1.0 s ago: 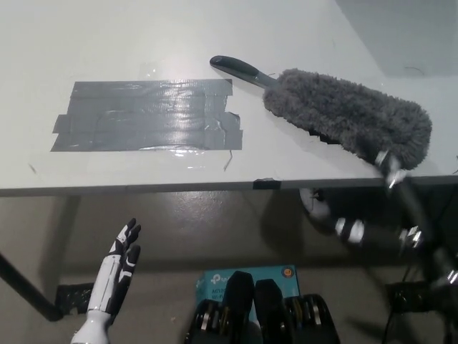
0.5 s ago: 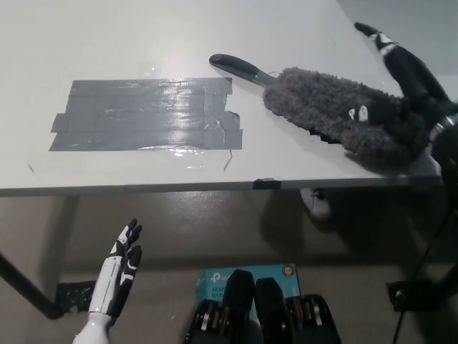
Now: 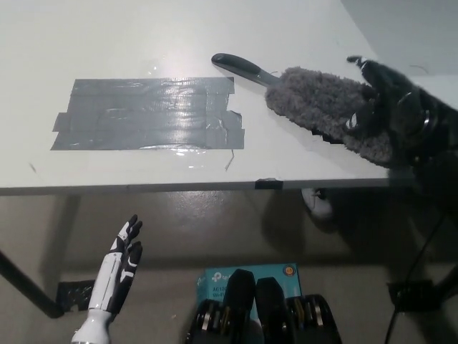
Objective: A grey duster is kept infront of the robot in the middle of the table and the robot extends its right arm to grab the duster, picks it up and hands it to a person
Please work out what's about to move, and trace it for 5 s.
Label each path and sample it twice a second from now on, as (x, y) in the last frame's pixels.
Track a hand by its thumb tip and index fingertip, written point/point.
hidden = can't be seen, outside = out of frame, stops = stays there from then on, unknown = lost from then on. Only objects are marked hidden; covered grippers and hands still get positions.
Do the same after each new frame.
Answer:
grey fluffy duster: (335, 110) (336, 111) (335, 111) (334, 109) (334, 106) (333, 113) (325, 121) (302, 131) (275, 143) (273, 128) (303, 108)
left robot hand: (139, 242)/(136, 215) (140, 238)/(137, 211) (140, 233)/(136, 205) (141, 232)/(137, 201) (143, 228)/(138, 196) (144, 229)/(139, 198) (144, 230)/(140, 199) (145, 230)/(140, 201) (145, 230)/(140, 201) (145, 229)/(140, 200) (145, 226)/(140, 197)
right robot hand: (344, 128)/(348, 59) (336, 148)/(345, 86) (337, 144)/(356, 88) (343, 132)/(358, 81) (339, 125)/(354, 83) (337, 130)/(355, 100) (328, 138)/(349, 116) (307, 151)/(331, 137) (281, 166)/(307, 158) (279, 158)/(299, 153) (309, 139)/(312, 130)

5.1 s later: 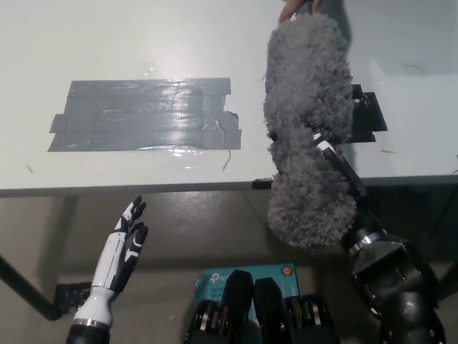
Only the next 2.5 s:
grey fluffy duster: (309, 104) (293, 99) hidden hidden hidden hidden
left robot hand: (145, 226)/(140, 196) (145, 219)/(140, 188) (144, 220)/(139, 188) (144, 227)/(138, 196) (145, 238)/(137, 209) (148, 247)/(137, 216)
right robot hand: (315, 135)/(315, 125) (312, 133)/(293, 117) (309, 141)/(278, 125) (324, 198)/(308, 177) (310, 240)/(332, 214) (309, 249)/(338, 210)
human hand: (314, 10)/(281, 21) (303, 8)/(277, 14) outside outside outside outside

